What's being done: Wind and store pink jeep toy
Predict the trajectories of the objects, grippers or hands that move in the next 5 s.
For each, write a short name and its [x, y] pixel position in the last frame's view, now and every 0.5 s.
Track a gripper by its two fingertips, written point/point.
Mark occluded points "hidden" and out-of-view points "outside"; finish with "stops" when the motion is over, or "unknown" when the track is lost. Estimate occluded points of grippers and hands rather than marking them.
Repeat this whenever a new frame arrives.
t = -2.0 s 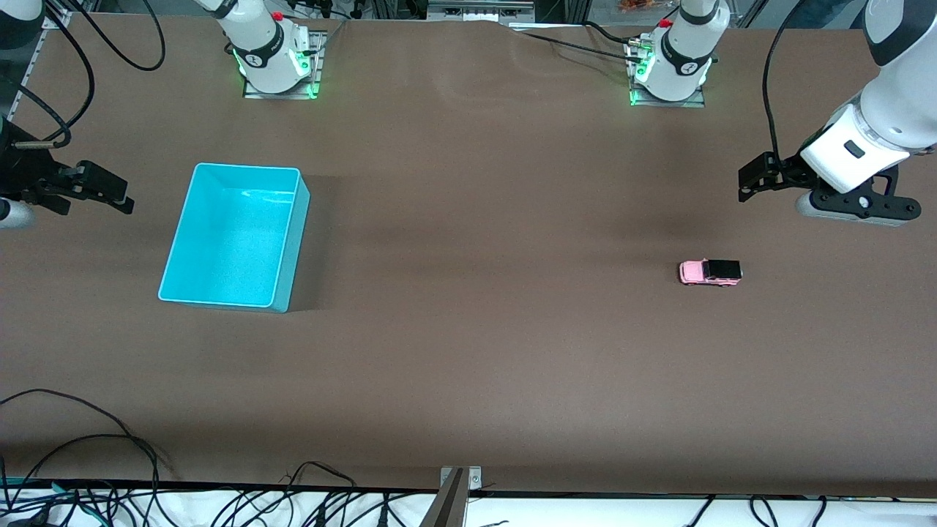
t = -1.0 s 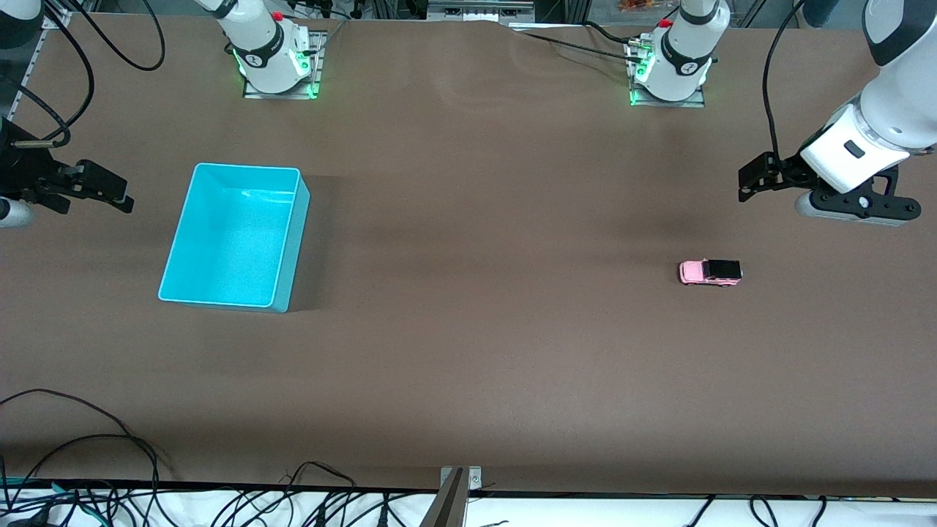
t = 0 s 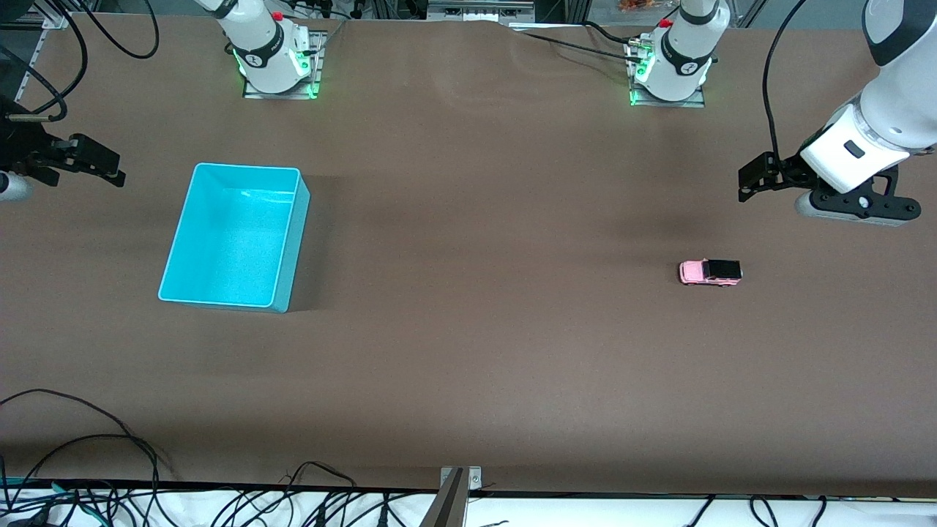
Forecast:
robot's left gripper: [743, 195]/[798, 202] [743, 195]/[798, 202] [744, 195]/[800, 202] [744, 195]/[800, 202] [744, 195]/[800, 202] [744, 195]/[800, 202] [744, 195]/[800, 202] [751, 202]/[806, 208] [759, 208]/[813, 225] [777, 221]/[818, 255] [741, 257]/[762, 296]

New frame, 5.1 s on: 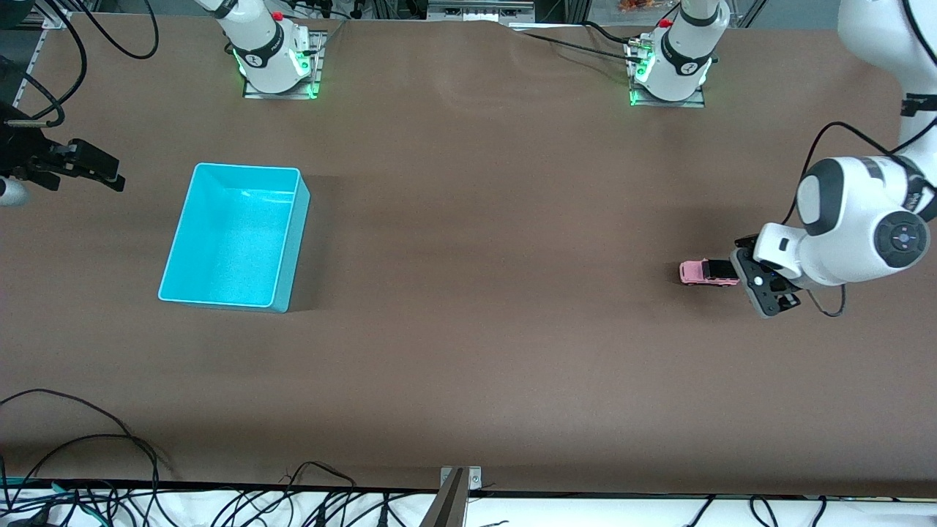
pink toy jeep: [710, 272] [710, 272] [710, 272] [709, 272] [707, 271] [714, 272] [760, 275] [799, 277] [812, 277] [805, 276] [769, 275]
robot's left gripper: [735, 259]/[754, 298] [729, 259]/[736, 298] [720, 249]/[727, 285] [720, 252]/[725, 285] [717, 261]/[720, 280] [718, 262]/[720, 280] [772, 267]/[775, 285] [823, 266]/[828, 285] [825, 267]/[830, 286] [820, 262]/[828, 295] [852, 256]/[863, 295]

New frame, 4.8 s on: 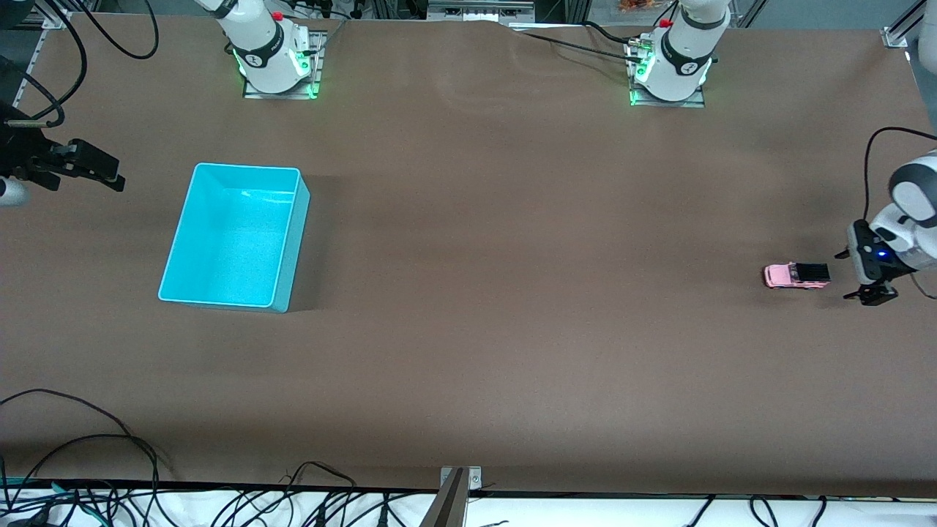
pink toy jeep: [796, 275] [728, 274] [635, 272] [504, 270] [376, 266] [336, 265] [321, 265] stops
robot's left gripper: [841, 259]/[850, 297] [852, 250]/[868, 290] [828, 232]/[850, 273] [788, 211]/[820, 249] [752, 201]/[795, 231] [763, 180]/[815, 203] [786, 194]/[842, 211] [762, 162]/[819, 183] [768, 173]/[826, 194] stops
robot's right gripper: [60, 185]/[119, 186] [60, 185]/[119, 186] [60, 185]/[119, 186] [58, 188]/[118, 188] [71, 195]/[129, 195] [113, 209]/[166, 178] [227, 241]/[247, 196] [282, 277]/[287, 235] [308, 284]/[311, 246] [319, 282]/[321, 248] [326, 274]/[327, 254]

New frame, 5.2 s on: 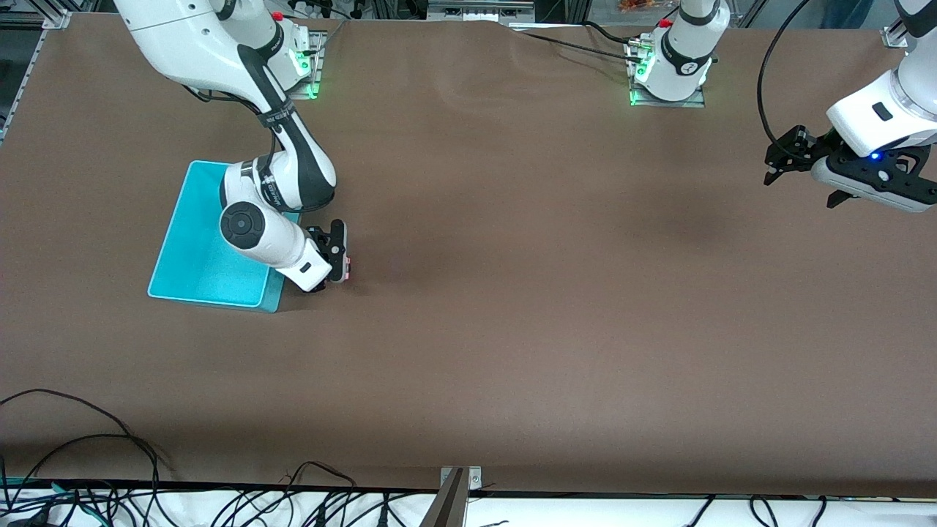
pink toy jeep: [321, 265] [310, 263] [245, 239] [228, 215] [246, 206] [253, 204] stops
robot's right gripper: [325, 278]/[326, 258] [311, 276]/[313, 253] [238, 242]/[241, 217] [228, 227]/[230, 204] [251, 215]/[253, 195] [251, 219]/[255, 188] [231, 249]/[243, 210] [178, 256]/[215, 221] [111, 216]/[167, 204] [66, 184]/[130, 181] [70, 161]/[131, 158]

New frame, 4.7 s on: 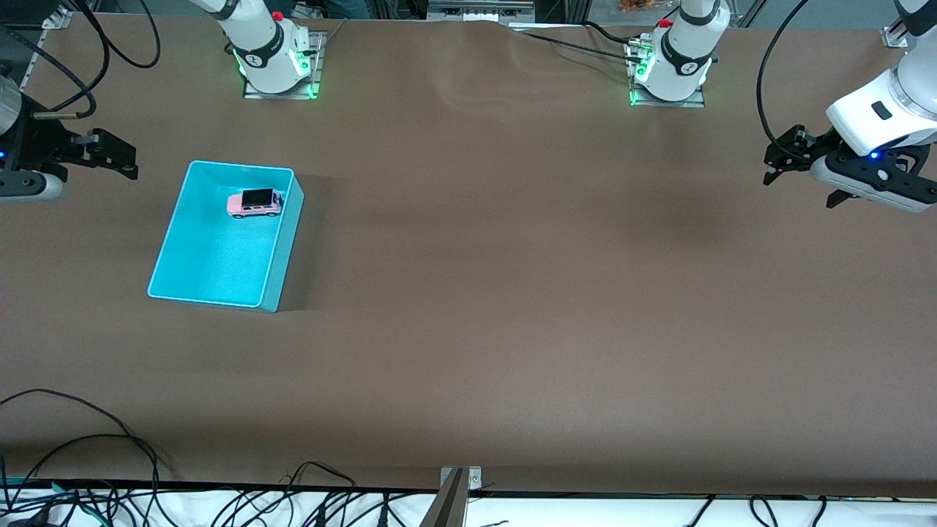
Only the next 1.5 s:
robot's right gripper: [68, 176]/[132, 173] [70, 149]/[130, 145] [75, 169]/[136, 165] [76, 173]/[138, 169]

